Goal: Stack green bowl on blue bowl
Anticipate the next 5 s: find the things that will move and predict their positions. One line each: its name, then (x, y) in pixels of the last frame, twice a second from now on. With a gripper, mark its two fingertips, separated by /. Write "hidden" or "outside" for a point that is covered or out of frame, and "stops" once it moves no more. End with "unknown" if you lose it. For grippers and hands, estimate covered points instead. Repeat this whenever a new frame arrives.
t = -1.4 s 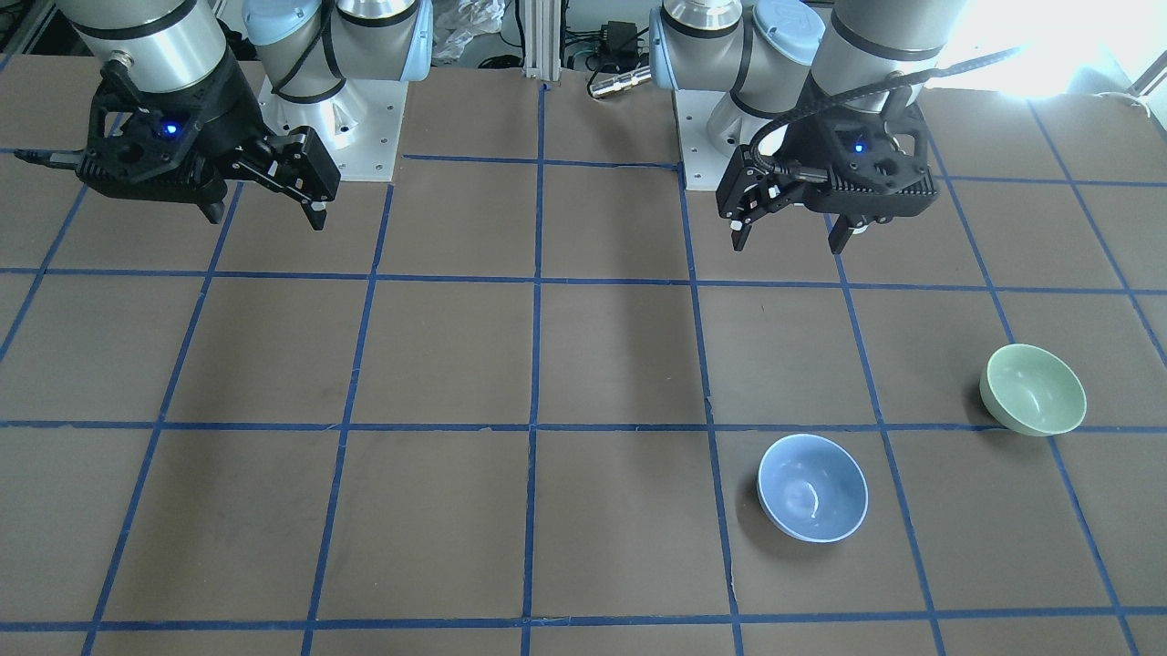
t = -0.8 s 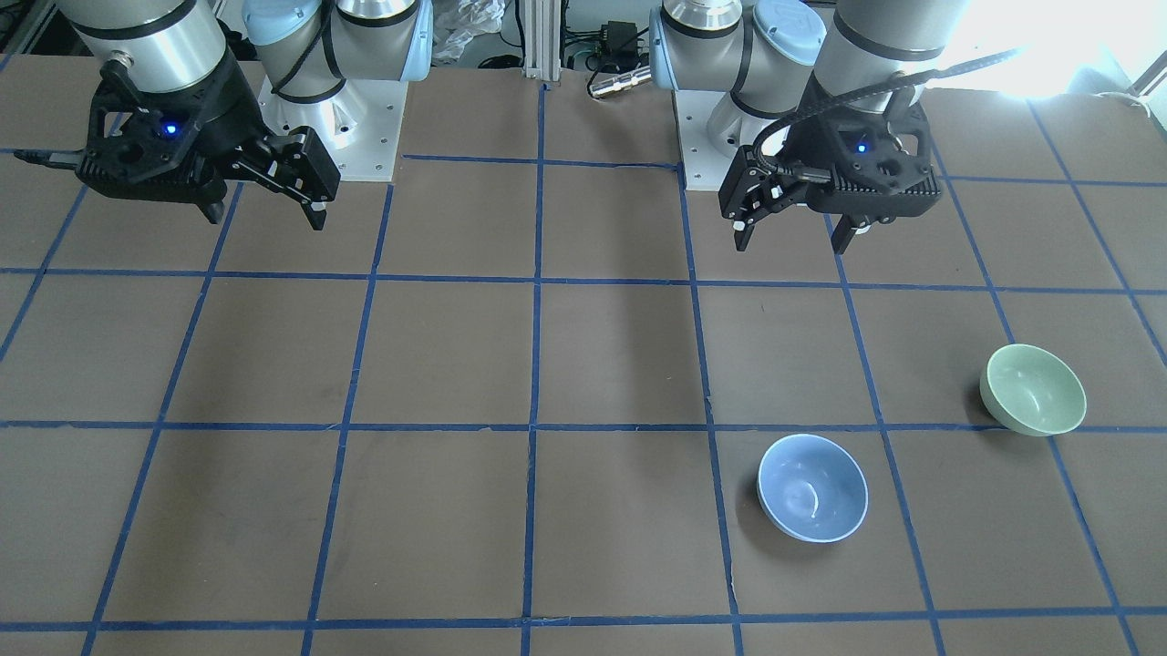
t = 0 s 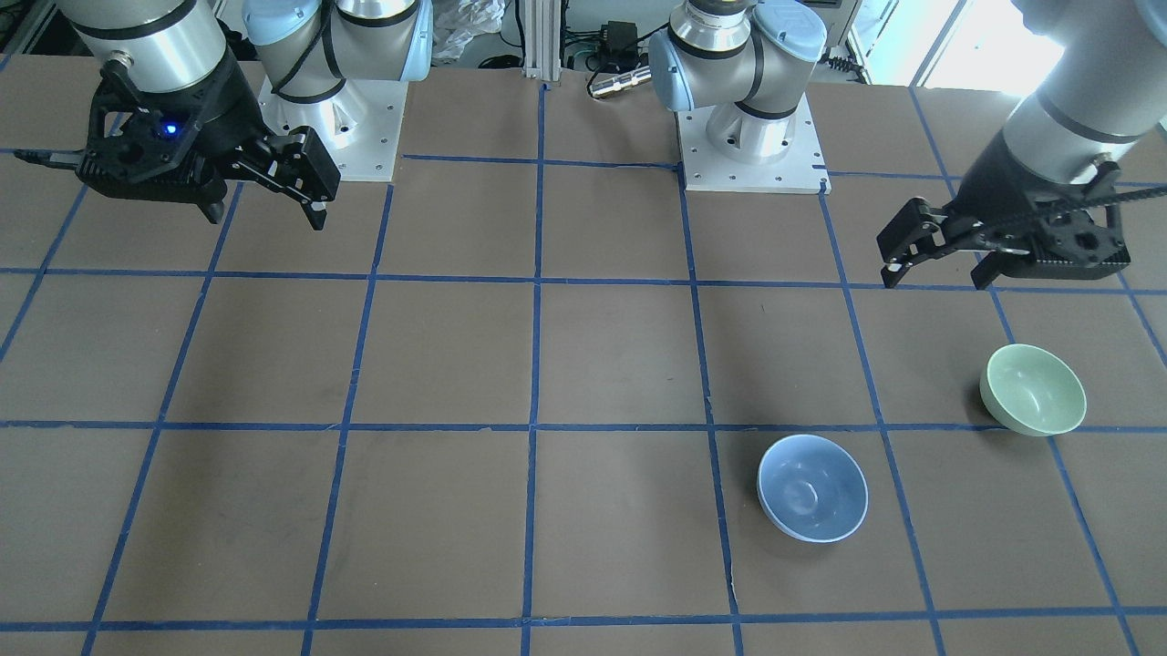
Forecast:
green bowl: (1032, 390) (1032, 390) (1032, 390) (1032, 390) (1032, 390) (1033, 388) (1036, 382) (998, 390) (922, 418) (882, 448) (847, 474)
robot's left gripper: (967, 283)/(884, 282) (1047, 313)/(974, 306) (1111, 365)/(1042, 354) (1135, 389)/(1068, 376) (1114, 403)/(1052, 389) (1082, 400)/(1050, 393) (1070, 393)/(1067, 393) (1040, 396)/(1037, 396) (960, 425)/(957, 425) (905, 463)/(902, 463) (889, 477)/(886, 477)

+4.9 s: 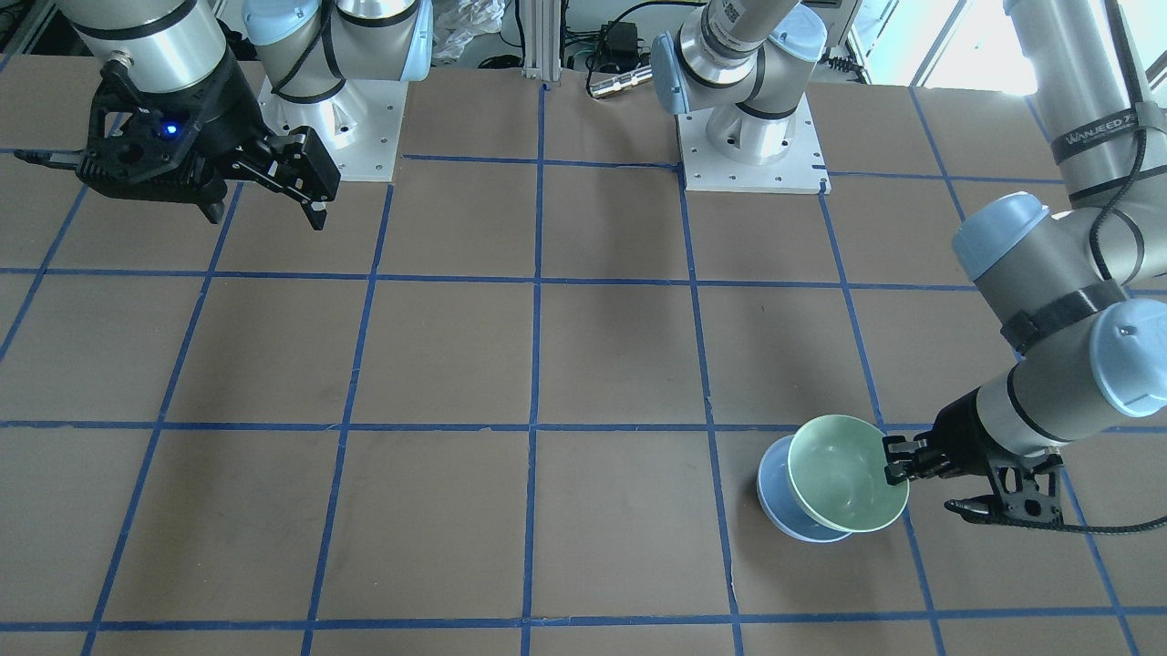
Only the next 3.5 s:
green bowl: (848, 474) (840, 479) (836, 481) (830, 482) (823, 482) stops
robot's left gripper: (890, 477)/(887, 476) (881, 481)/(878, 481) (874, 482)/(871, 482) (878, 483)/(864, 483) (866, 464)/(809, 461) (837, 358)/(766, 356) (852, 272)/(765, 273) (844, 241)/(756, 242)

